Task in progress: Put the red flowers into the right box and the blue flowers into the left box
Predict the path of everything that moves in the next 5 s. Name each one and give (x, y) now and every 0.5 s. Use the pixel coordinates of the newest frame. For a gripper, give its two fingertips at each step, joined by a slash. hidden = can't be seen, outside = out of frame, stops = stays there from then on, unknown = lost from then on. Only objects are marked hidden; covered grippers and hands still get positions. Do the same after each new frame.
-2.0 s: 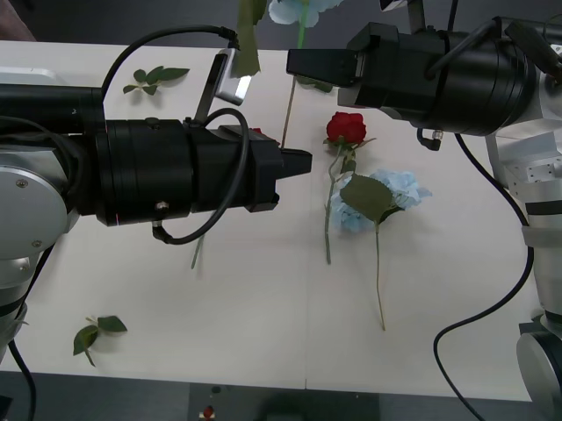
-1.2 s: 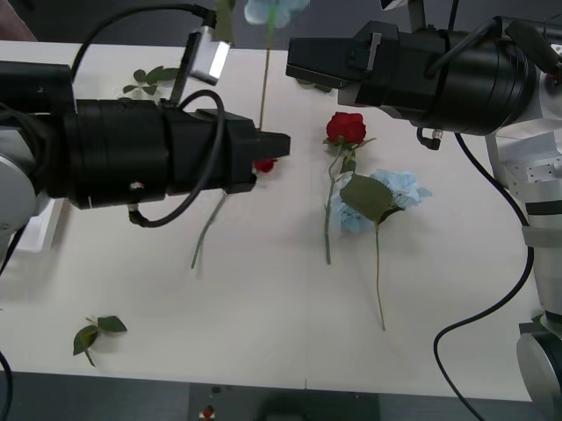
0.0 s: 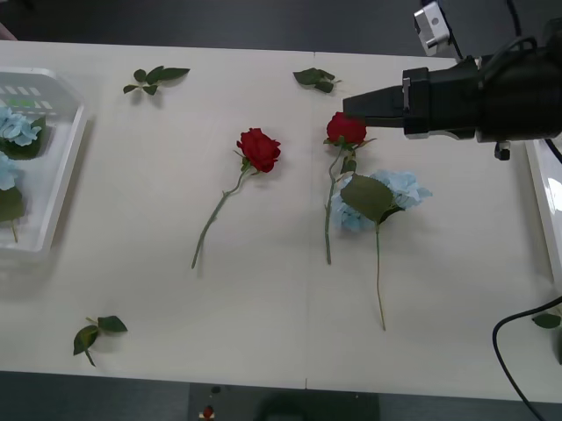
blue flower: (378, 219) (378, 219) (378, 219) (378, 219) (378, 219) (380, 219) (383, 218) (372, 182) (357, 132) (334, 70) (313, 42)
robot's left gripper: outside outside outside outside outside (39, 163)/(3, 161) (101, 172)/(65, 167) (157, 189)/(123, 181) (201, 206)/(168, 196) (231, 192)/(204, 189) (229, 159)/(224, 164)
robot's right gripper: (345, 106)/(360, 116) (373, 156)/(407, 163) (376, 200)/(420, 198) (365, 233)/(411, 225) (363, 252)/(408, 239) (366, 257)/(403, 247) (385, 251)/(385, 251) (375, 221)/(375, 221) (353, 177)/(353, 177) (323, 124)/(323, 124) (302, 71)/(302, 72)

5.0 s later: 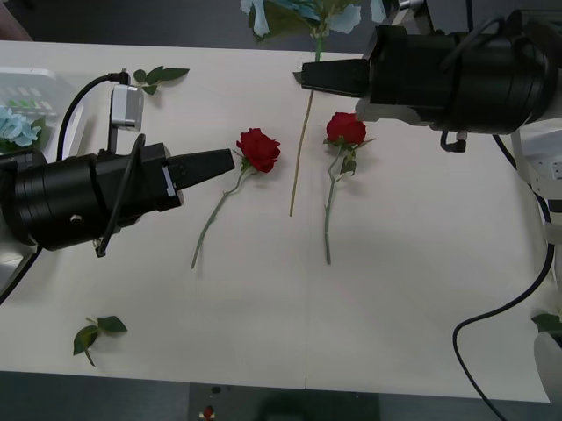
blue flower: (313, 42) (300, 35) (300, 35) (300, 35) (294, 34) (250, 31) (103, 30) (8, 35) (14, 79) (19, 123) (24, 158)
robot's left gripper: (229, 159)/(224, 164) (239, 167)/(235, 166) (303, 156)/(288, 148) (321, 163)/(311, 158) (316, 160)/(316, 160) (289, 138)/(288, 138) (106, 133)/(106, 133) outside outside outside outside
robot's right gripper: (302, 71)/(302, 72) (285, 45)/(285, 45) (285, 45)/(285, 45) (285, 45)/(285, 45) (285, 44)/(285, 45) (284, 35)/(286, 52) (288, 40)/(289, 58) (324, 59)/(339, 78) (323, 104)/(354, 124) (327, 149)/(371, 162) (337, 168)/(383, 173)

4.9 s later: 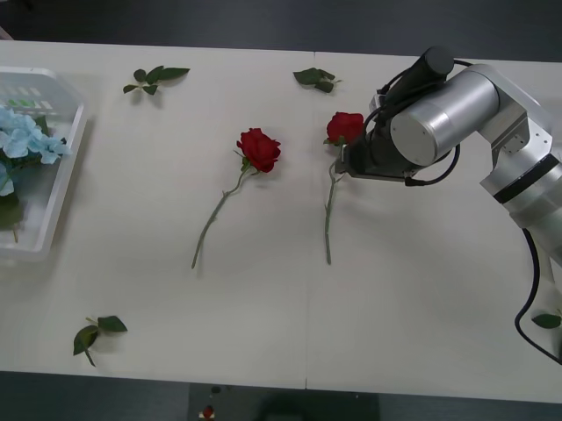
red rose: (342, 167) (342, 167) (342, 167) (345, 168) (349, 163) (392, 139) (449, 118) hidden hidden hidden (559, 167)
robot's left gripper: outside outside (12, 173)/outside (102, 176)/(65, 159) (145, 172)/(105, 154) (173, 181)/(133, 157) (231, 194)/(190, 172) (251, 182)/(211, 162) (253, 177)/(215, 155) stops
robot's right gripper: (339, 167)/(385, 172) (325, 175)/(369, 179) (317, 184)/(360, 187) (330, 186)/(357, 187) (343, 188)/(344, 188) (380, 159)/(381, 159) (501, 142)/(502, 142) outside outside outside outside

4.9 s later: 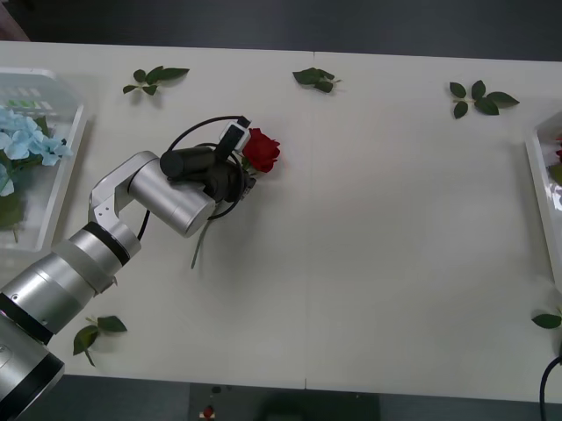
red rose: (241, 180) (241, 180) (229, 174) (272, 149) (343, 112) (420, 73) (447, 53) (442, 45) (443, 44) (443, 44) (449, 44)
robot's left gripper: (252, 180)/(217, 158) (246, 178)/(222, 165) (237, 174)/(237, 174) (275, 154)/(275, 154) (376, 79)/(375, 79) outside outside outside outside outside outside
robot's right gripper: outside outside (534, 156)/outside (535, 151)/outside (526, 147)/(536, 136) (501, 124)/(496, 130) (468, 114)/(459, 123) (423, 90)/(414, 104) (409, 88)/(407, 92) stops

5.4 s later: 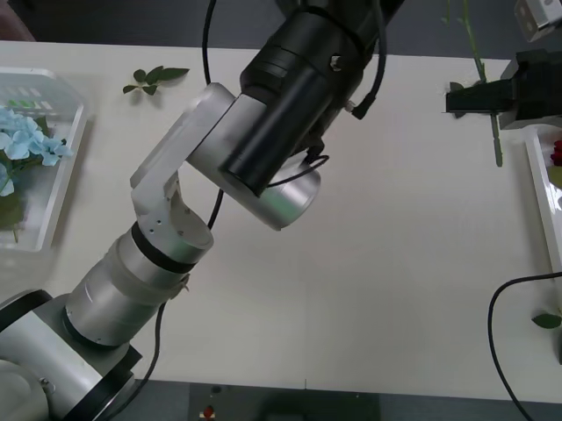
red rose: (473, 44) (517, 33) (543, 26) hidden hidden hidden (559, 158) stops
robot's left gripper: outside outside/(306, 53) (282, 71)/(229, 78) (241, 113)/(209, 97) (237, 152)/(219, 117) (223, 166)/(216, 124) stops
robot's right gripper: (449, 100)/(449, 100) (534, 124)/(534, 124) outside outside outside outside outside outside outside outside (555, 182)/(551, 124)

